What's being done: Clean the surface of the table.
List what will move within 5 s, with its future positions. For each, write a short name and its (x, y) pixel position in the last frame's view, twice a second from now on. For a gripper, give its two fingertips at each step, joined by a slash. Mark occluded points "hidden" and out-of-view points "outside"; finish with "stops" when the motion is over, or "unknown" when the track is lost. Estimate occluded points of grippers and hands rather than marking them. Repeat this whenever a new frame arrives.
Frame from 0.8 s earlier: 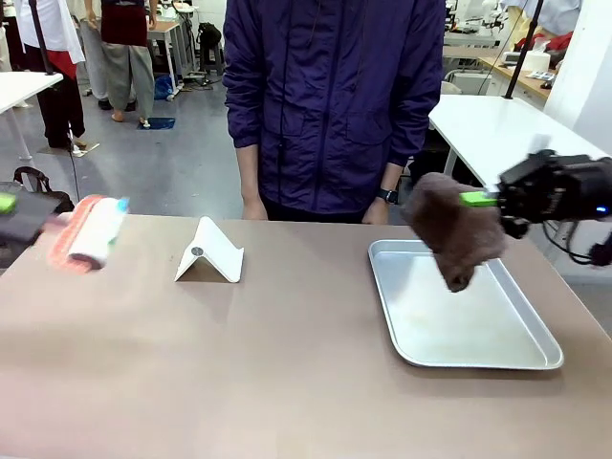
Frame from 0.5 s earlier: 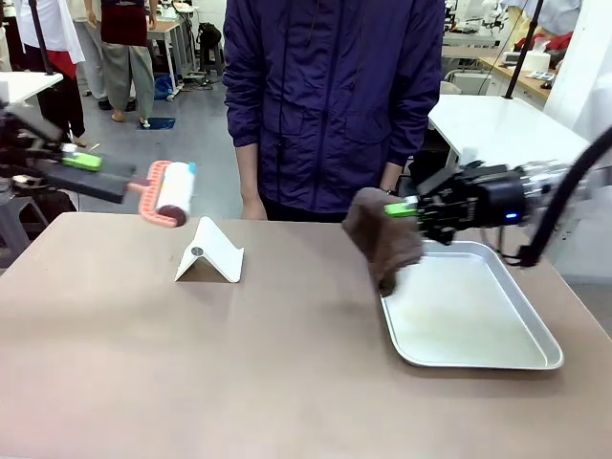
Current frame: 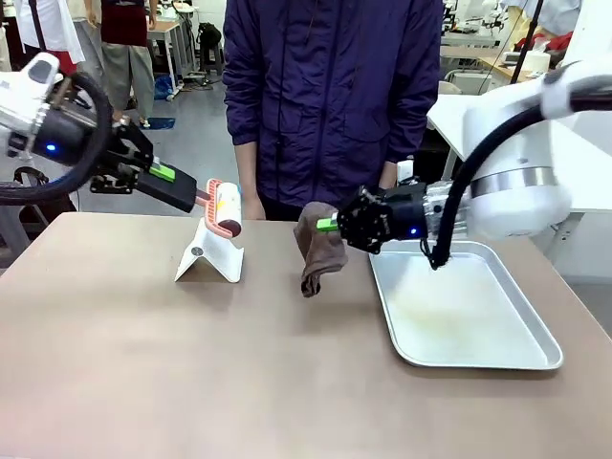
lint roller with black handle: (194, 198) (217, 222) (221, 229) (222, 229) (222, 230) (219, 234) (218, 237) stops
rolled brown cloth: (320, 246) (321, 280) (337, 273) (333, 275) (334, 276) (331, 282) stops
robot's left gripper: (173, 177)/(168, 186) (205, 200)/(198, 206) (211, 206)/(202, 211) (212, 205)/(203, 211) (212, 206)/(204, 211) (211, 212)/(203, 217) (209, 218)/(200, 222) (216, 210)/(188, 225) (214, 210)/(189, 224) (205, 195)/(170, 217) (196, 185)/(163, 211)
robot's right gripper: (320, 230)/(318, 227) (320, 266)/(318, 263) (333, 258)/(332, 255) (330, 260)/(329, 257) (331, 261)/(329, 258) (330, 272)/(328, 269) (329, 273)/(327, 270) (327, 276)/(323, 270) (329, 283)/(319, 267) (336, 288)/(317, 257) (348, 280)/(323, 250)

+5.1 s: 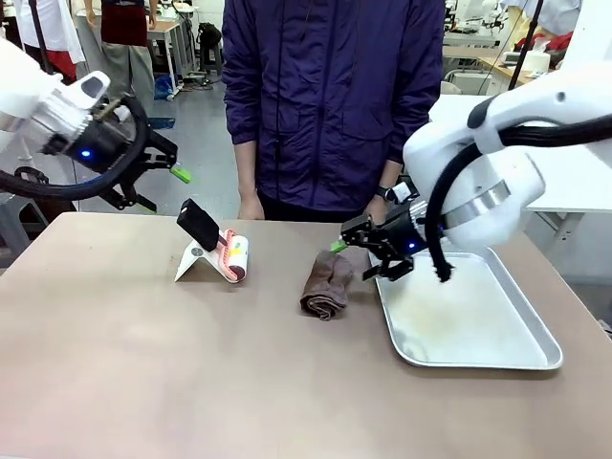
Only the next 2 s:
robot's left gripper: (190, 182)/(159, 210) (119, 199)/(109, 232) (32, 213)/(65, 250) (54, 218)/(79, 253) (49, 219)/(76, 255)
robot's right gripper: (360, 278)/(333, 251) (387, 272)/(364, 235) (428, 270)/(433, 224) (473, 276)/(489, 233) (463, 276)/(478, 233)

